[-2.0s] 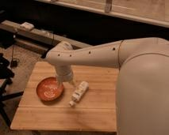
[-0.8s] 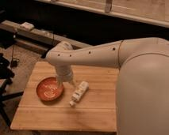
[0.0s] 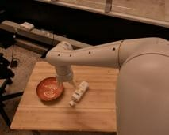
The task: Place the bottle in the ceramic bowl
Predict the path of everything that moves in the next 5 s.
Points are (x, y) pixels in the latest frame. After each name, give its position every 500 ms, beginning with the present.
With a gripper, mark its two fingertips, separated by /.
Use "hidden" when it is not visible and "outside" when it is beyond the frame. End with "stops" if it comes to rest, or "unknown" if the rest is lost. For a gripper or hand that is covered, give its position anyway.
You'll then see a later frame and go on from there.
robot's right gripper: (59, 89)/(76, 87) (59, 89)/(76, 87) (59, 89)/(76, 87) (59, 89)/(76, 87) (59, 89)/(76, 87) (59, 89)/(76, 87) (59, 89)/(76, 87) (59, 89)/(76, 87) (64, 88)/(79, 87) (69, 87)/(83, 86) (73, 88)/(87, 88)

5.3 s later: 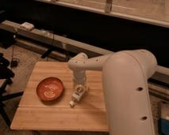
small white bottle: (79, 93) (79, 93) (78, 92) (74, 91) (63, 90) (53, 88) (51, 87) (52, 87) (52, 89) stops
robot's right gripper: (74, 90)/(87, 90) (75, 92)/(87, 92) (80, 93)/(82, 94) (76, 88)/(77, 88) (60, 84)/(61, 84) (48, 87)/(54, 84) (43, 89)/(58, 82) stops

